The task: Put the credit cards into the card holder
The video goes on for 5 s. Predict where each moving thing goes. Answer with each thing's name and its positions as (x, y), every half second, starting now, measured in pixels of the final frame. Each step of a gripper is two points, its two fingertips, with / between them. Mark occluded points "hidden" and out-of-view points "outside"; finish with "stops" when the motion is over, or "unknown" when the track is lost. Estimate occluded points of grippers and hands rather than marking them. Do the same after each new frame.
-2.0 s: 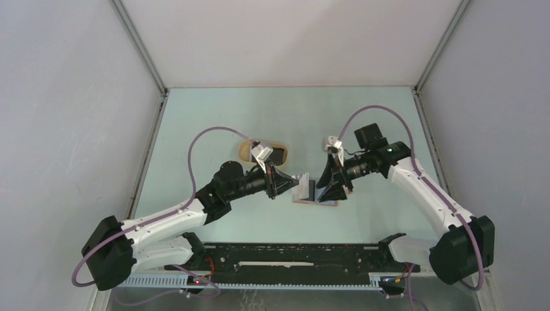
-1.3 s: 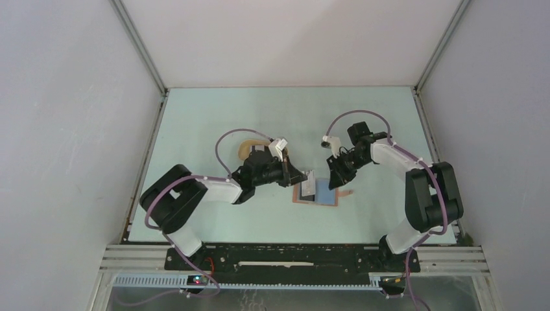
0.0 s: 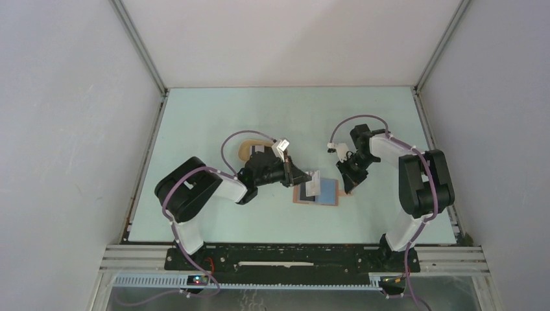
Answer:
silver-white credit card: (313, 183) (314, 183) (316, 182) (317, 182) (315, 185) (315, 187) (318, 189) stops
robot's left gripper: (311, 177)/(311, 177) (312, 180)/(312, 180) (314, 173)/(314, 173) (313, 177)/(313, 177) (311, 180)/(311, 180) (311, 182)/(311, 182) (315, 185)/(315, 185) stops
robot's right gripper: (347, 192)/(347, 192) (352, 184)/(354, 182) (336, 172)/(339, 168) (335, 185)/(336, 185) stops

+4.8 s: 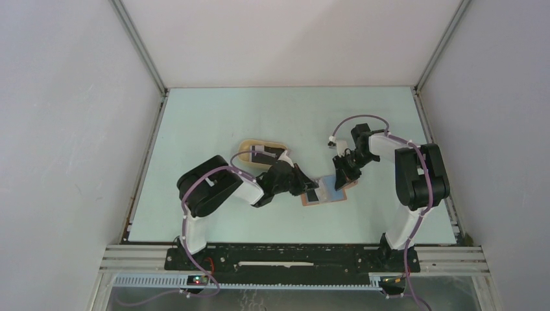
silver-white credit card: (322, 189) (322, 189) (323, 189) (325, 189) (326, 189) (328, 189) hidden hidden hidden (333, 188) (334, 187)
robot's right gripper: (336, 189)/(336, 189) (336, 189)/(336, 189) (336, 189)/(336, 189) (336, 189)/(336, 189) (335, 188)/(337, 187) (324, 194)/(324, 194) (315, 197)/(315, 197) (315, 192)/(315, 192) (321, 191)/(321, 191) (327, 189)/(327, 189) (334, 180)/(335, 173)

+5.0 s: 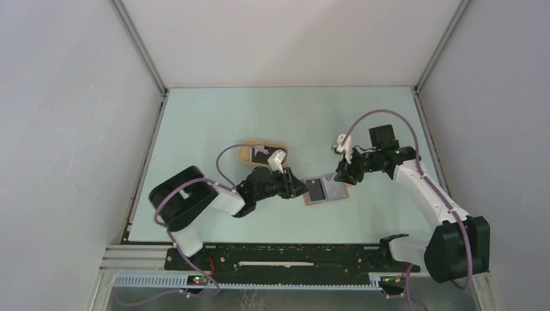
robot's left gripper: (307, 188)/(310, 188) (284, 164)/(300, 173) (277, 172)/(297, 181) (298, 182)/(314, 192) (302, 186)/(315, 194) (302, 187)/(315, 195) (303, 188)/(313, 194) (305, 188)/(315, 194) stops
robot's right gripper: (335, 179)/(336, 172) (339, 181)/(343, 179) (337, 184)/(342, 183) (338, 183)/(342, 183) (338, 183)/(342, 183) (337, 183)/(340, 183) (337, 182)/(339, 182) stops

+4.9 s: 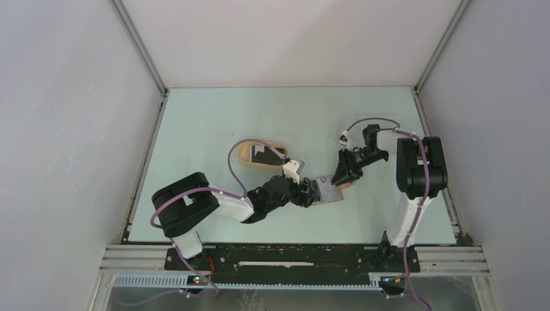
silver-white credit card: (329, 188) (329, 188) (328, 188) (325, 186) (322, 184) (317, 182) (314, 183) (313, 184) (312, 184) (310, 188) (310, 191)
robot's right gripper: (332, 182)/(336, 184) (332, 182)/(336, 184) (332, 182)/(336, 184) (330, 180)/(332, 182) (327, 179)/(328, 181) (324, 180)/(324, 181) (322, 182)/(322, 182) (321, 182)/(321, 182) (322, 182)/(322, 182) (328, 178)/(329, 179) (324, 176)/(324, 176)

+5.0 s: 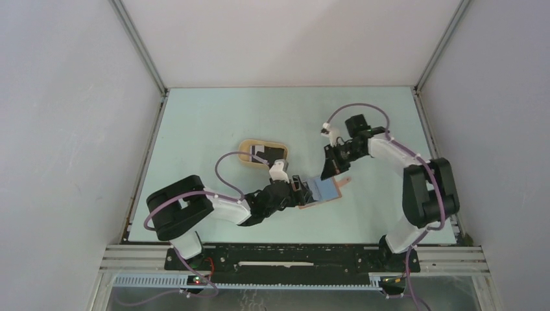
tan oval tray: (263, 154) (263, 154) (263, 154) (263, 154) (263, 154) (270, 154) (289, 151) (303, 148) stops
white card with black stripe: (260, 154) (260, 154) (260, 154) (260, 154) (260, 154) (265, 153) (282, 151) (296, 149) stops
black credit card: (270, 155) (270, 155) (270, 155) (270, 155) (270, 155) (276, 155) (296, 153) (309, 149) stops
robot's left gripper: (296, 192)/(311, 191) (284, 195)/(296, 195) (259, 151)/(281, 157) (238, 121)/(259, 120) (247, 134)/(258, 129) (249, 141)/(260, 134) (258, 138)/(269, 132) (263, 144)/(277, 140) (264, 146)/(279, 142) stops
robot's right gripper: (322, 178)/(322, 178) (311, 192)/(311, 192) (315, 164)/(323, 142) (279, 142)/(284, 134) (280, 147)/(280, 147) (289, 155)/(289, 155) (314, 146)/(315, 145) (304, 143)/(307, 139) (298, 143)/(303, 139) (296, 144)/(302, 141) (295, 145)/(302, 144)

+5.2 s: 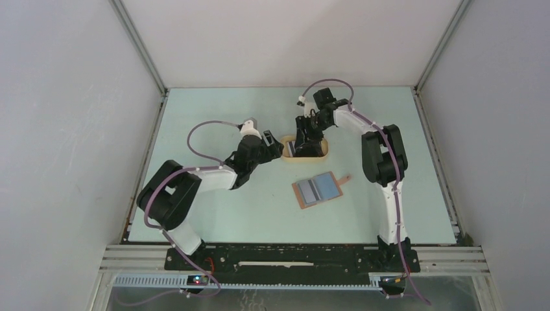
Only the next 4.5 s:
robot's right gripper: (295, 148)/(302, 147) (296, 145)/(304, 144) (292, 148)/(300, 146) (288, 148)/(295, 148) (286, 146)/(291, 146) (287, 146)/(289, 146) (289, 147)/(289, 147) (293, 143)/(293, 143) (293, 139)/(293, 139) (296, 137)/(296, 137)

